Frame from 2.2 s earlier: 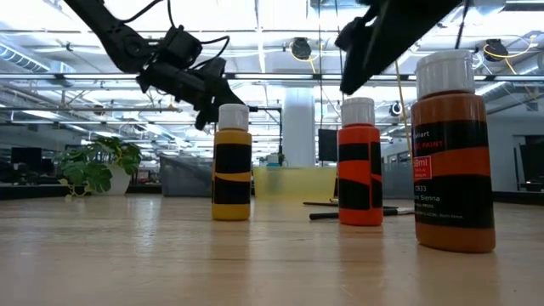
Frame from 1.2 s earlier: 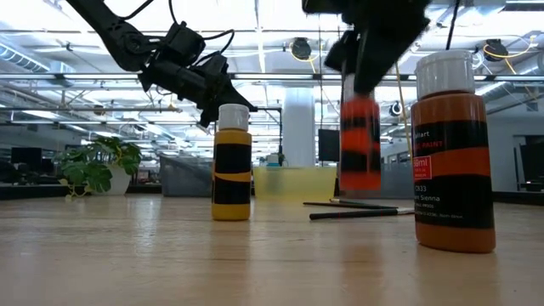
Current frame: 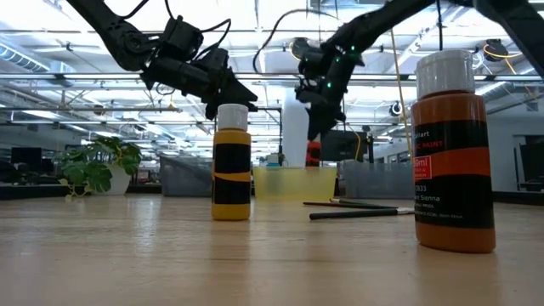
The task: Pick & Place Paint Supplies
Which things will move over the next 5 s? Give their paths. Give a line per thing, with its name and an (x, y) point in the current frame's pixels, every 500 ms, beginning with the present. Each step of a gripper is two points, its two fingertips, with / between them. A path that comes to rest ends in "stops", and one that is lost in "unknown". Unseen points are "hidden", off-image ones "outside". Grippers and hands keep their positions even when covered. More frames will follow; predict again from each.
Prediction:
red paint bottle: (314, 154) (318, 166) (318, 169) (317, 172) stops
brown paint bottle: (451, 153) (451, 153) (451, 153) (451, 153) (451, 153) (451, 153) (451, 153) (442, 150) (393, 134) (343, 118) (318, 141)
robot's right gripper: (311, 141)/(314, 142) (314, 151)/(318, 151) (312, 163)/(317, 163) (312, 151)/(319, 151) (313, 68)/(315, 77) outside/(360, 7) (496, 50)/(398, 98) (479, 77)/(409, 112) (408, 55)/(386, 70) (324, 75)/(324, 77) (315, 124)/(317, 125)

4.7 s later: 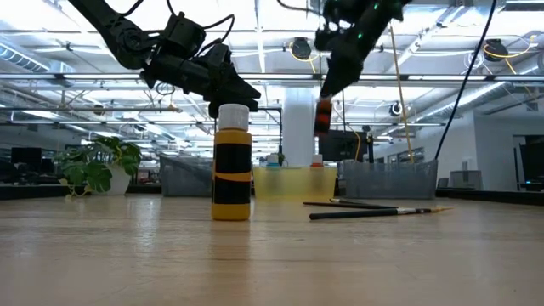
brown paint bottle: (324, 112) (316, 155) (315, 172) stops
robot's left gripper: (258, 102)/(260, 94) (259, 102)/(260, 94) (258, 102)/(260, 94) (258, 103)/(260, 94) (258, 103)/(260, 94) (268, 77)/(265, 65) (252, 26)/(247, 2) (243, 107)/(229, 95) (236, 134)/(222, 126) (239, 130)/(230, 123) (244, 127)/(235, 120)
robot's right gripper: (320, 97)/(322, 98) (311, 140)/(313, 140) (310, 154)/(312, 154) (309, 160)/(312, 160) (310, 159)/(314, 159) (318, 95)/(321, 102) (359, 10)/(347, 28) outside/(358, 10) stops

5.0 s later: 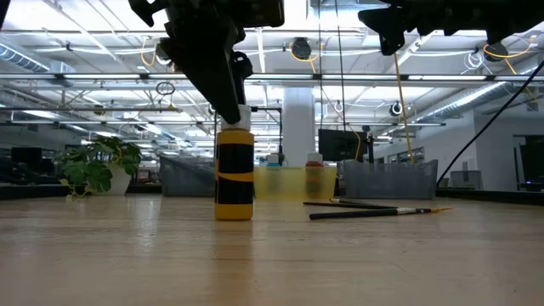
yellow paint bottle: (235, 163) (235, 163) (259, 91) (273, 96) (270, 138) (268, 162) (268, 173) (273, 175) stops
robot's left gripper: (244, 127)/(235, 120) (244, 126)/(238, 121) (266, 38)/(262, 34) (269, 80)/(272, 77) (265, 123)/(269, 121) (265, 141)/(269, 140) (266, 156)/(271, 155) (266, 154)/(276, 153) (296, 74)/(292, 49) (292, 33)/(286, 6) (278, 26)/outside
robot's right gripper: outside/(358, 11) outside/(359, 15) outside/(358, 15) outside/(358, 15) outside/(358, 15) (368, 2)/(355, 18) (367, 3)/(355, 20) (367, 3)/(355, 20) (365, 31)/(355, 49) (349, 177)/(356, 177) (325, 206)/(332, 207)

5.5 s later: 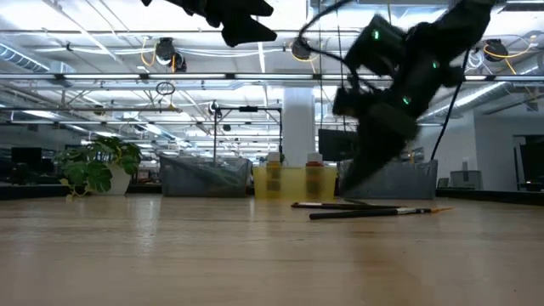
thin orange-tipped paintbrush: (364, 204) (364, 204) (333, 203) (317, 204) (308, 206) (310, 200) (301, 202) (296, 204) (296, 204) (296, 205) (303, 189)
thick orange-tipped paintbrush: (380, 212) (380, 212) (380, 212) (380, 212) (380, 212) (385, 213) (393, 214) stops
dark-bristled paintbrush: (349, 206) (349, 207) (349, 207) (349, 207) (349, 207) (357, 208) (364, 208) (367, 208) stops
slim black paintbrush: (364, 208) (363, 209) (363, 209) (363, 209) (363, 209) (369, 210) (373, 211) stops
robot's left gripper: (276, 35)/(270, 10) (275, 37)/(270, 13) (275, 37)/(270, 13) (274, 39)/(268, 14) (275, 43)/(270, 16) (277, 48)/(272, 22) (274, 65)/(271, 40) (246, 167)/(242, 164) (256, 206)/(243, 214) (245, 214)/(244, 214) (239, 194)/(239, 194)
robot's right gripper: (340, 192)/(339, 193) (361, 191)/(364, 187) (333, 210)/(334, 208) (338, 183)/(338, 183) (353, 190)/(353, 190) (359, 202)/(359, 202) (364, 225)/(364, 225) (363, 225)/(363, 225) (362, 225)/(362, 225) (362, 225)/(362, 225) (371, 155)/(371, 155)

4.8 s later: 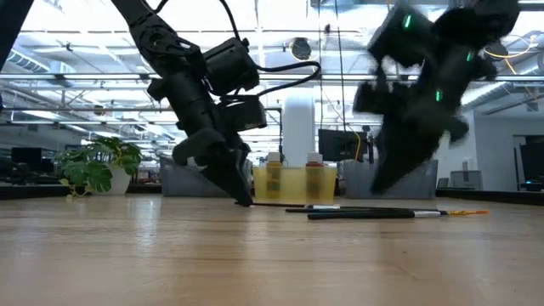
thin orange-tipped paintbrush: (297, 206) (313, 163) (296, 205) (292, 204) (286, 203) (286, 203) (286, 203) (286, 205) (291, 192) (301, 142) (308, 138)
robot's left gripper: (237, 211)/(237, 211) (264, 137)/(264, 137) (265, 122)/(264, 122) (266, 122)/(266, 122) (263, 125)/(263, 125) (252, 188)/(248, 193) (246, 216)/(242, 218) (236, 221)/(236, 221) (250, 191)/(250, 191) (275, 145)/(275, 145) (283, 138)/(283, 138)
robot's right gripper: (367, 198)/(367, 198) (371, 130)/(371, 130) (357, 134)/(356, 139) (334, 195)/(334, 195) (344, 225)/(344, 225) (346, 230)/(346, 230) (346, 231)/(346, 231) (342, 216)/(342, 216) (357, 164)/(357, 164) (361, 158)/(359, 160) (353, 142)/(343, 148)

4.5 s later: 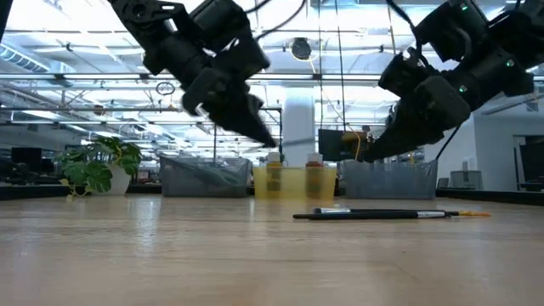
thin orange-tipped paintbrush: (301, 142) (308, 138) (314, 135) (316, 134) (318, 133) (349, 147) (387, 166) (402, 174) (398, 176) stops
robot's left gripper: (275, 145)/(275, 145) (283, 138)/(283, 138) (284, 137)/(284, 137) (283, 137)/(283, 137) (289, 87)/(289, 86) (279, 59)/(279, 56) (280, 58)/(280, 55) (281, 56)/(281, 53) (281, 56)/(280, 53) (305, 101)/(304, 95) (321, 178)/(322, 178)
robot's right gripper: (361, 158)/(359, 160) (353, 142)/(343, 148) (333, 135)/(326, 138) (331, 142)/(329, 142) (330, 140)/(330, 141) (377, 120)/(377, 120) (394, 142)/(395, 142) (385, 137)/(396, 135) (388, 142)/(398, 141) (364, 98)/(363, 104) (375, 90)/(371, 94)

